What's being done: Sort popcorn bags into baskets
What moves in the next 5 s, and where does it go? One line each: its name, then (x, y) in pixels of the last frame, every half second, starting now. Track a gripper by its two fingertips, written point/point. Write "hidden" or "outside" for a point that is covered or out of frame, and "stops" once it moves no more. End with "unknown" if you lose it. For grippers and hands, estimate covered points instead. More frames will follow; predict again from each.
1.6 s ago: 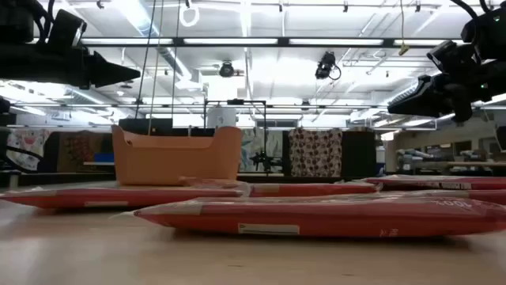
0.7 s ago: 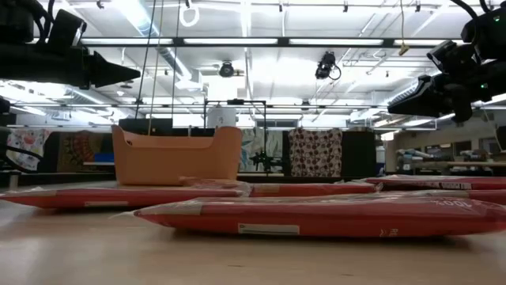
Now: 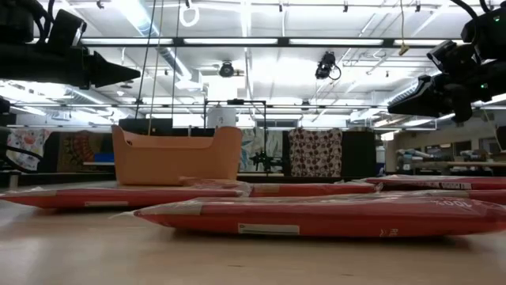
robot's left gripper: (140, 75)/(140, 75) (140, 75)/(140, 75) (140, 75)/(140, 73) (140, 67)/(140, 65) (133, 48)/(133, 45) (128, 24)/(127, 21) (147, 8)/(147, 5) (163, 9)/(162, 2) (164, 8)/outside (168, 23)/(169, 12) (168, 20)/(168, 9)
robot's right gripper: (387, 112)/(387, 111) (387, 112)/(387, 111) (387, 112)/(387, 111) (386, 109)/(386, 108) (382, 57)/(382, 58) (377, 70)/(377, 73) (371, 48)/(370, 51) (358, 14)/(356, 17) (326, 36)/(327, 39) (389, 94)/(389, 103) (468, 136)/(474, 151)

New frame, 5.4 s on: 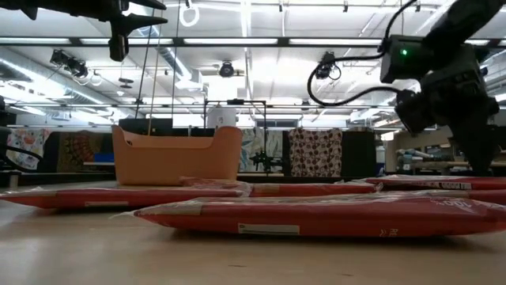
red popcorn bag: (440, 184) (440, 184) (439, 178) (365, 106) (273, 77) (212, 78) (198, 103) hidden hidden hidden hidden
robot's left gripper: (168, 20)/(168, 9) (168, 20)/(168, 9) (169, 16)/(169, 5) (170, 7)/outside outside outside outside outside outside (163, 7)/outside (163, 9)/outside
robot's right gripper: (472, 160)/(484, 176) (472, 177)/(483, 191) (482, 191)/(483, 192) (378, 107)/(378, 107) (283, 76)/(284, 76) (220, 77)/(220, 77) (215, 123)/(215, 123) (221, 100)/(226, 100) (277, 88)/(281, 92) (323, 108)/(327, 112) (368, 148)/(372, 153)

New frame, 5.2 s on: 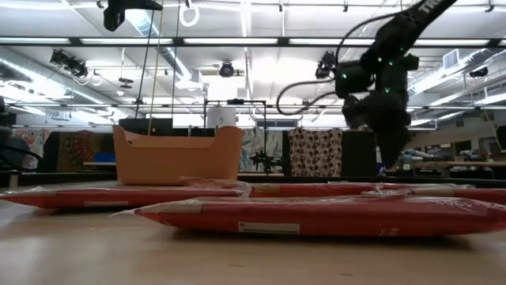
red popcorn bag: (400, 188) (400, 188) (400, 188) (376, 181) (348, 169) (283, 101) (261, 60) (226, 66) (202, 75) hidden hidden
robot's left gripper: (163, 9)/outside (163, 9)/outside (163, 9)/outside (163, 9)/outside (163, 9)/outside (165, 4)/outside outside outside outside outside (166, 5)/outside
robot's right gripper: (385, 164)/(389, 169) (422, 181)/(426, 187) (450, 193)/(458, 198) (452, 196)/(453, 197) (389, 153)/(389, 153) (319, 93)/(319, 93) (292, 61)/(292, 61) (257, 70)/(257, 70) (227, 100)/(227, 100) (225, 123)/(228, 124) (247, 79)/(250, 85)

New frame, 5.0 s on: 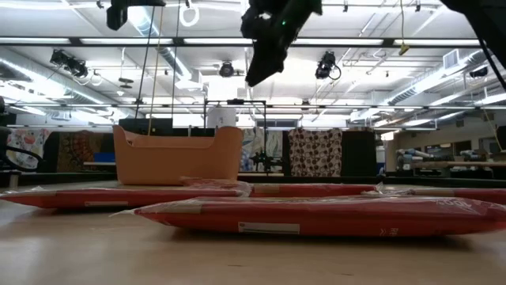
red popcorn bag: (123, 197) (123, 197) (123, 197) (123, 197) (123, 197) (123, 197) (123, 197) (123, 197) (123, 197) (149, 191) (165, 189)
red popcorn bag: (304, 191) (304, 191) (304, 191) (304, 191) (304, 191) (304, 191) (304, 191) (304, 191) (304, 191) (315, 191) (319, 191)
robot's left gripper: (166, 5)/outside (173, 16)/(173, 6) (146, 14)/outside (116, 24)/(112, 8) (23, 69)/(7, 49) outside outside outside outside (6, 215)/outside (41, 154)/(28, 141)
robot's right gripper: (247, 79)/(250, 85) (297, 75)/(297, 85) (299, 71)/(299, 82) (310, 91)/(311, 102) (326, 88)/(323, 97) (325, 82)/(322, 91) (316, 76)/(315, 86) (300, 67)/(300, 79) (302, 68)/(301, 79) (303, 67)/(302, 79) (305, 65)/(304, 78)

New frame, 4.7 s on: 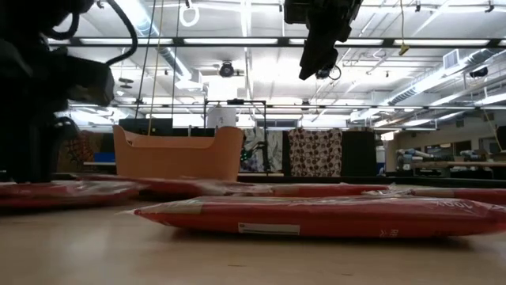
red popcorn bag: (162, 188) (168, 191) (168, 191) (168, 191) (169, 192) (172, 192) (171, 191) (164, 191) (158, 180) (153, 141) (148, 101)
red popcorn bag: (52, 195) (49, 196) (49, 196) (49, 196) (48, 196) (42, 196) (34, 195) (29, 195) stops
robot's left gripper: (41, 189)/(27, 184) (42, 143)/(33, 130) (97, 129)/(96, 120) (104, 162)/(99, 157) (158, 182)/(140, 190) (141, 182)/(118, 190) (128, 186)/(100, 191) (123, 159)/(89, 161) (124, 184)/(90, 193) (111, 196)/(104, 198) (103, 141)/(103, 141)
robot's right gripper: (303, 67)/(302, 79) (297, 66)/(296, 77) (292, 114)/(295, 123) (290, 126)/(294, 138) (288, 126)/(293, 138) (290, 123)/(294, 136) (290, 121)/(295, 135) (291, 120)/(295, 134) (290, 118)/(294, 133) (291, 116)/(295, 132) (290, 107)/(295, 123)

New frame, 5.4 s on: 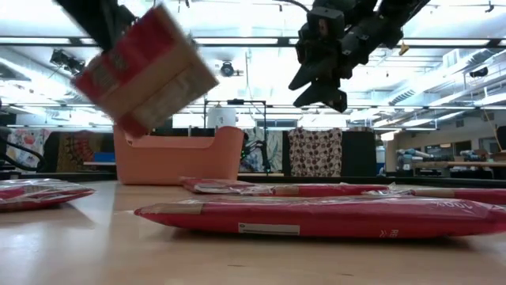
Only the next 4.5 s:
red popcorn bag: (145, 72) (170, 95) (182, 136) hidden hidden hidden hidden hidden hidden hidden
robot's left gripper: (116, 58)/(116, 58) (164, 73)/(164, 73) (182, 128)/(182, 129) (178, 127)/(178, 130) (159, 64)/(154, 46) (50, 84)/(23, 60) (7, 119)/outside outside (49, 115)/(46, 98) (81, 94)/(81, 76)
robot's right gripper: (290, 89)/(295, 105) (293, 80)/(298, 95) (292, 74)/(297, 91) (292, 73)/(298, 90) (291, 75)/(297, 91) (291, 74)/(295, 90) (292, 72)/(295, 89) (292, 57)/(295, 75) (275, 111)/(280, 124) (235, 145)/(244, 152)

